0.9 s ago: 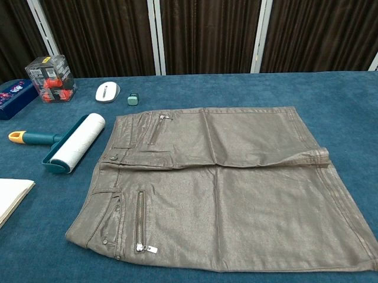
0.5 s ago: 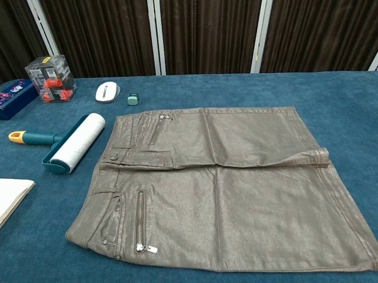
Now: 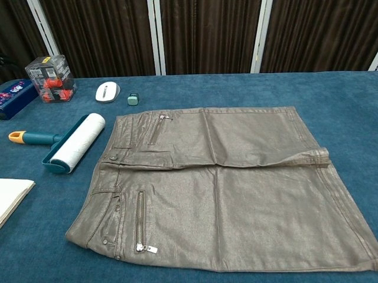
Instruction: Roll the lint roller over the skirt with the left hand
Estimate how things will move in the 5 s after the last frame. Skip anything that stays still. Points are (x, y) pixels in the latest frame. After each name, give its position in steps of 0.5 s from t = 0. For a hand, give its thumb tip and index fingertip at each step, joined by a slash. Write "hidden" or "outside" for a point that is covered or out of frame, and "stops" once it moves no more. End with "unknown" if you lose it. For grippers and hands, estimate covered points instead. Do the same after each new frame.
teal lint roller: (67, 142) (67, 142) (67, 142) (67, 141) (66, 141) (66, 141) (76, 126) (96, 117) (124, 131) (161, 148) (209, 171)
left five-fingered robot hand: (0, 88)/(17, 65) (31, 138)/(44, 114) (53, 145)/(64, 126) (56, 142)/(65, 131) (51, 146)/(62, 132) (49, 147)/(59, 133) (59, 130)/(67, 119) (77, 116)/(85, 107) (105, 122)/(113, 115) (143, 135)/(151, 129) (190, 156)/(198, 150)

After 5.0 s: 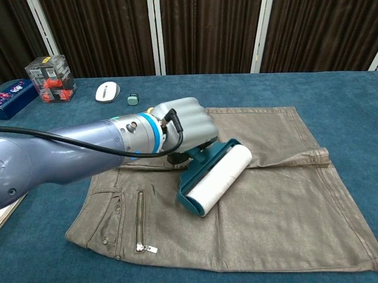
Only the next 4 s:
teal lint roller: (209, 171) (216, 178) (155, 148) (135, 140) (172, 161) (209, 182) (184, 167) (130, 141) (101, 136)
left five-fingered robot hand: (190, 156)/(198, 150) (197, 161)/(206, 156) (138, 136)/(147, 131) (118, 130)/(127, 124) (154, 150)/(164, 145) (189, 170)/(200, 163) (165, 155)/(176, 149) (112, 132)/(122, 126) (83, 129)/(93, 122)

